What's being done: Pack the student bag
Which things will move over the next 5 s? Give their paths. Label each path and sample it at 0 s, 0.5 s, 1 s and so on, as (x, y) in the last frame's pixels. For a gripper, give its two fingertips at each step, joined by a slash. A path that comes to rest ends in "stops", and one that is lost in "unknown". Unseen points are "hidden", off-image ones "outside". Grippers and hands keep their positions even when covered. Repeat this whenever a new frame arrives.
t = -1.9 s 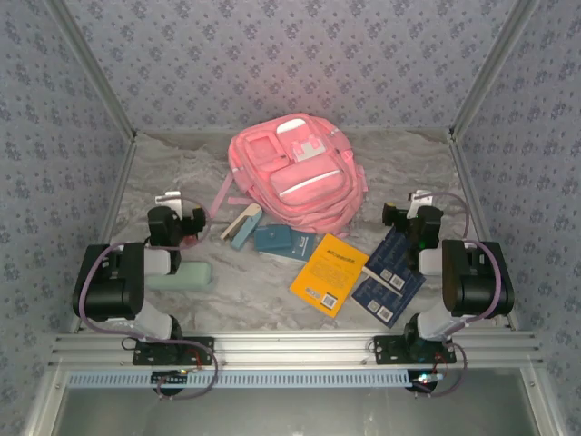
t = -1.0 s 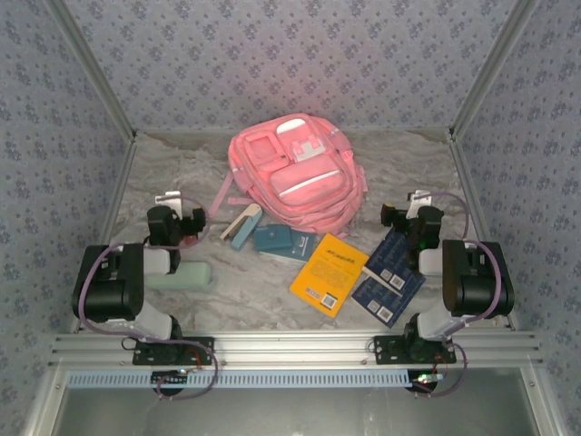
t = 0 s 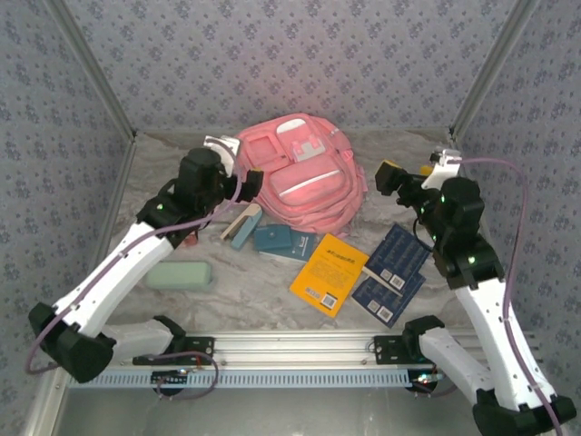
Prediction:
pink backpack: (297, 174) (297, 174) (297, 174) (297, 174) (299, 167) (292, 200) (290, 216) stops
robot's left gripper: (219, 161)/(255, 171) (287, 162)/(311, 170) (308, 176)/(323, 181) (321, 182)/(321, 182) (313, 153)/(313, 153) (302, 159)/(302, 159) (297, 211)/(297, 211) (289, 206)/(289, 206) (286, 196)/(286, 196) stops
robot's right gripper: (384, 162)/(419, 168) (350, 199)/(380, 207) (357, 195)/(383, 200) (359, 200)/(382, 205) (362, 197)/(384, 203) (352, 229)/(374, 232) (352, 224)/(374, 229) (347, 242)/(361, 240) (339, 244)/(348, 236) (341, 251)/(348, 243) (342, 246)/(348, 239)

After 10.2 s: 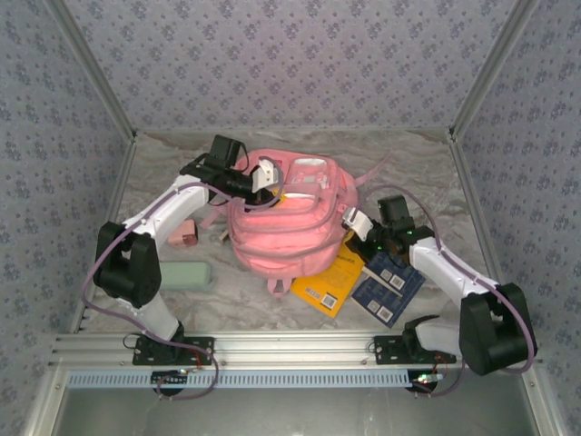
pink backpack: (290, 213) (294, 211) (298, 209) (302, 207) (307, 206) (305, 208) (305, 209) (305, 210) (304, 211) (302, 215) (300, 216)
robot's left gripper: (285, 198)/(285, 198) (291, 194)/(291, 194) (294, 193)/(294, 193) (299, 189)/(299, 189) (301, 176)/(305, 182) (269, 173)/(282, 177) (265, 245)/(280, 247) (248, 251)/(263, 253) (249, 251)/(261, 253) (248, 251)/(260, 253) (245, 255)/(258, 257)
robot's right gripper: (345, 241)/(345, 241) (339, 250)/(340, 249) (320, 254)/(320, 254) (311, 253)/(311, 252) (315, 248)/(315, 248) (308, 257)/(308, 257) (295, 259)/(305, 256) (310, 211)/(331, 207) (289, 219)/(299, 216) (283, 226)/(286, 225) (283, 227)/(283, 227)

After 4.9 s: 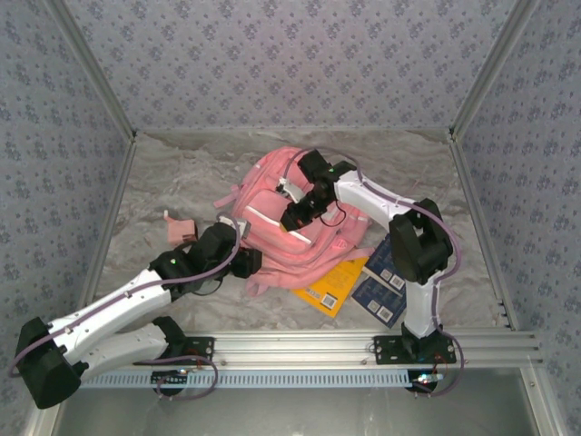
pink backpack: (300, 218) (302, 211) (302, 208) (300, 213) (300, 213) (300, 213) (298, 211) (298, 205) (301, 200) (299, 194) (298, 193)
robot's left gripper: (246, 254)/(259, 256) (245, 253)/(259, 254) (230, 253)/(245, 253) (224, 256)/(238, 255) (223, 257)/(237, 256) (222, 261)/(236, 260) (224, 260)/(237, 259) (226, 251)/(239, 251) (235, 238)/(250, 241) (238, 223)/(251, 228) (243, 219)/(259, 225)
robot's right gripper: (282, 230)/(283, 230) (287, 200)/(287, 200) (281, 195)/(282, 195) (271, 209)/(279, 208) (270, 213)/(277, 213) (271, 216)/(277, 216) (271, 224)/(274, 224) (275, 194)/(275, 194) (275, 176)/(275, 176) (278, 164)/(278, 164) (277, 160)/(278, 160)

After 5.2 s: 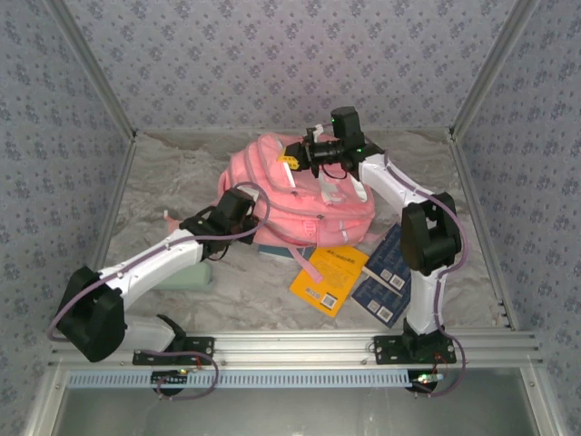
pink backpack: (298, 193) (303, 195) (308, 199) (310, 200) (314, 204) (323, 205) (333, 203) (337, 203) (341, 204) (347, 207) (338, 197)
navy blue book: (397, 259) (397, 259) (397, 259) (397, 259) (398, 259) (402, 261) (406, 262) (409, 264) (412, 265) stops
robot's left gripper: (242, 218)/(251, 221) (251, 220)/(251, 220) (253, 229)/(255, 230) (255, 233)/(255, 233) (256, 234)/(256, 234) (276, 248)/(276, 248) (307, 254)/(307, 254) (309, 257)/(309, 257) (300, 255)/(300, 255) (289, 246)/(289, 246) (286, 238)/(286, 238)
robot's right gripper: (278, 159)/(278, 159) (285, 164)/(286, 165) (290, 171)/(290, 171) (289, 173)/(289, 173) (300, 173)/(302, 175) (329, 178)/(345, 181) (324, 241)/(337, 256) (328, 240)/(328, 241) (339, 240)/(339, 240) (356, 235)/(357, 235) (346, 195)/(346, 196)

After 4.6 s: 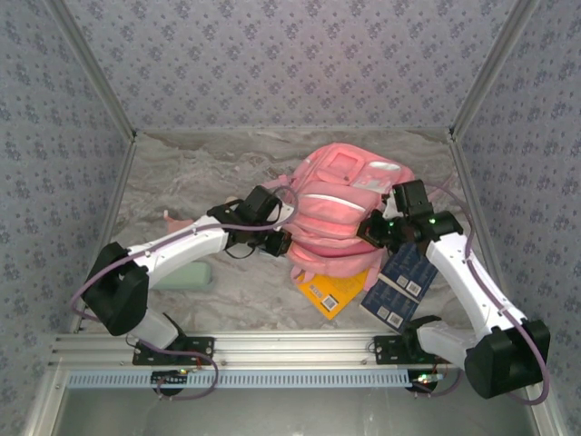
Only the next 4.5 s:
pink backpack: (348, 208) (336, 194) (351, 198) (354, 199) (358, 200) (358, 200) (359, 201) (362, 200) (365, 198) (369, 197)
robot's left gripper: (287, 245)/(287, 245) (286, 239)/(286, 239) (323, 248)/(323, 248) (332, 249)/(332, 249) (335, 251)/(335, 251) (336, 251)/(336, 251) (333, 252)/(333, 252) (317, 241)/(317, 241) (308, 225)/(308, 225) (308, 206)/(308, 206)
robot's right gripper: (358, 235)/(358, 235) (344, 191)/(345, 191) (391, 208)/(404, 215) (369, 231)/(379, 244) (351, 233)/(355, 247) (355, 243)/(355, 243) (361, 244)/(361, 244) (369, 242)/(369, 242) (374, 237)/(374, 238) (374, 232)/(374, 232)

